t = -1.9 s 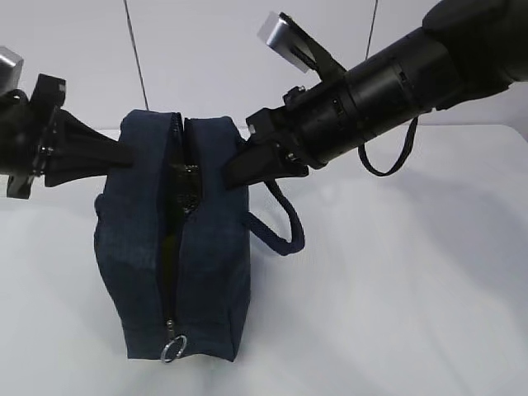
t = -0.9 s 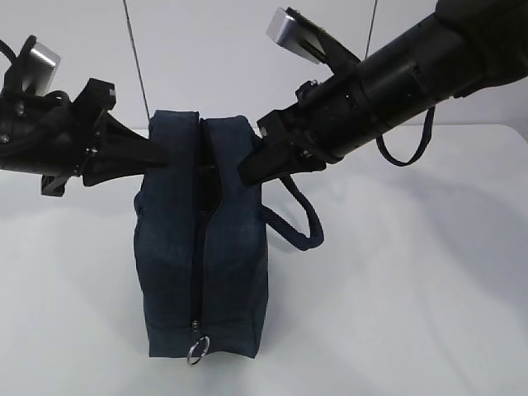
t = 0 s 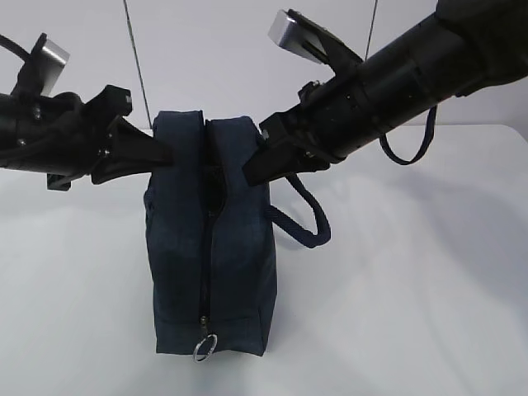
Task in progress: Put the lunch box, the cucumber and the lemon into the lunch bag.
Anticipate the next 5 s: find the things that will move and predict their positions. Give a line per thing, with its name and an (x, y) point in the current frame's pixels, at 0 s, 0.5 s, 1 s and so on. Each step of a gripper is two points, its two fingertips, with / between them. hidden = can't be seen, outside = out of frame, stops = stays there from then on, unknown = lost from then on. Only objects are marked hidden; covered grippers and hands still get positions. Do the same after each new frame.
navy blue lunch bag: (210, 233) (213, 239) (216, 239) (216, 239) (216, 239) (216, 239) (216, 239) (216, 239) (227, 236) (239, 234) (244, 232)
robot's left gripper: (179, 160)/(179, 160) (176, 164)/(177, 163) (176, 164)/(176, 164) (175, 165)/(176, 164) (175, 165)/(176, 164) (175, 165)/(176, 164) (175, 165)/(176, 164) (175, 165)/(176, 164) (167, 175)/(190, 157) (157, 159)/(182, 147) (218, 234)/(249, 232)
robot's right gripper: (247, 176)/(247, 176) (237, 178)/(254, 177) (238, 159)/(255, 158) (245, 158)/(263, 156) (276, 186)/(295, 185) (289, 319)/(303, 307) (282, 348)/(292, 326) (271, 353)/(281, 334) (269, 342)/(279, 323) (275, 362)/(284, 337) (312, 304)/(326, 286)

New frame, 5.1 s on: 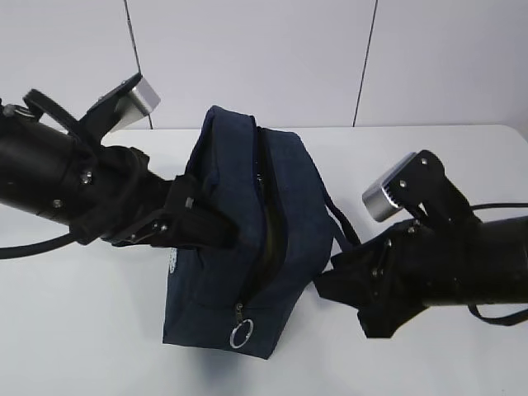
navy blue lunch bag: (245, 232) (239, 231) (239, 232) (240, 230) (241, 229) (240, 223) (240, 222) (241, 221) (241, 221) (242, 219) (244, 218)
robot's left gripper: (206, 245)/(238, 245) (203, 248)/(222, 247) (210, 247)/(222, 247) (215, 238)/(216, 238) (216, 238)/(217, 238) (215, 237)/(216, 237) (216, 239)/(217, 239) stops
robot's right gripper: (314, 286)/(328, 268) (292, 280)/(305, 263) (271, 320)/(281, 300) (272, 353)/(279, 328) (256, 357)/(261, 331) (241, 337)/(245, 314) (227, 349)/(234, 325) (234, 343)/(243, 321) (217, 336)/(225, 315) (211, 336)/(221, 317) (221, 329)/(234, 316)

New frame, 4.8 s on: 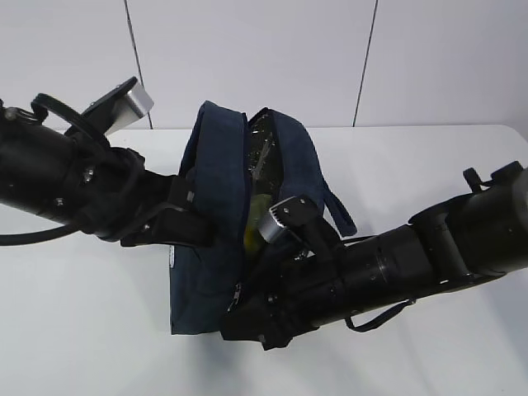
robot's right gripper: (220, 330)/(233, 316) (228, 325)/(235, 319) (229, 322)/(232, 319) (232, 320)/(232, 320) (230, 322)/(233, 319) (208, 333)/(222, 314) (215, 334)/(229, 312) (206, 337)/(218, 313) (220, 330)/(233, 314) (229, 319)/(243, 307) (205, 309)/(218, 296)

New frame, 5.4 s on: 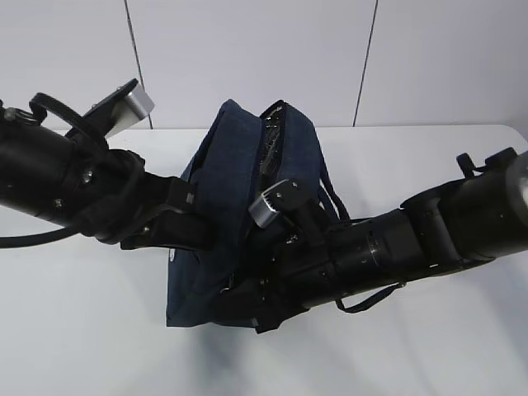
robot's right gripper: (213, 309)/(227, 295) (210, 337)/(222, 319) (208, 336)/(218, 317) (205, 334)/(213, 320) (208, 333)/(216, 318) (205, 326)/(213, 312) (208, 321)/(212, 316) (212, 317)/(212, 317) (218, 325)/(218, 325) (225, 340)/(225, 340) (237, 335)/(237, 335)

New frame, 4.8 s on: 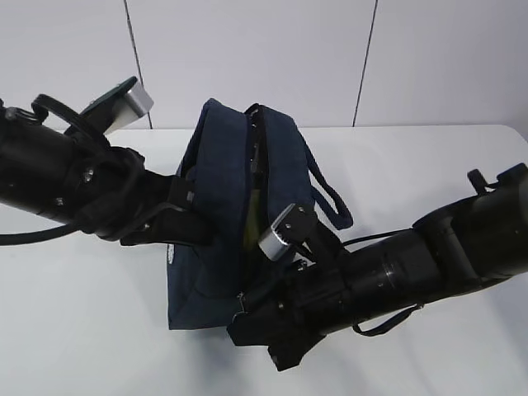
robot's left gripper: (216, 240)/(217, 240) (216, 240)/(217, 240) (215, 238)/(216, 238) (215, 238)/(216, 238) (215, 238)/(216, 238) (215, 237)/(216, 237) (214, 234)/(215, 234) (214, 232)/(214, 232) stops
robot's right gripper: (230, 336)/(230, 336) (240, 336)/(240, 336) (245, 332)/(245, 332) (256, 333)/(256, 333) (262, 331)/(262, 331) (261, 315)/(261, 315) (253, 303)/(253, 303) (251, 296)/(251, 296) (254, 272)/(254, 272) (256, 254)/(256, 254) (253, 242)/(253, 242)

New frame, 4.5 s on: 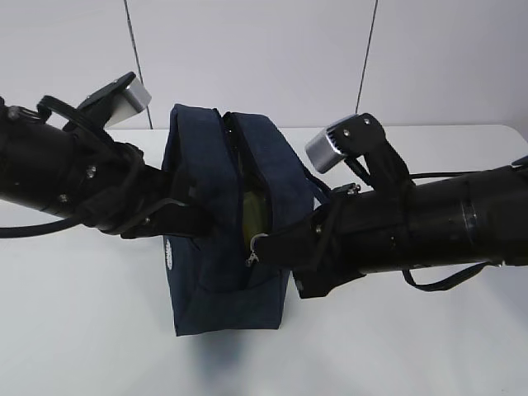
robot's right gripper: (256, 253)/(256, 253) (253, 242)/(253, 242) (253, 241)/(253, 241) (246, 222)/(246, 222) (240, 198)/(240, 198) (243, 170)/(243, 170) (231, 148)/(231, 148) (219, 135)/(219, 135) (233, 127)/(233, 127) (219, 110)/(219, 110) (223, 94)/(223, 94)

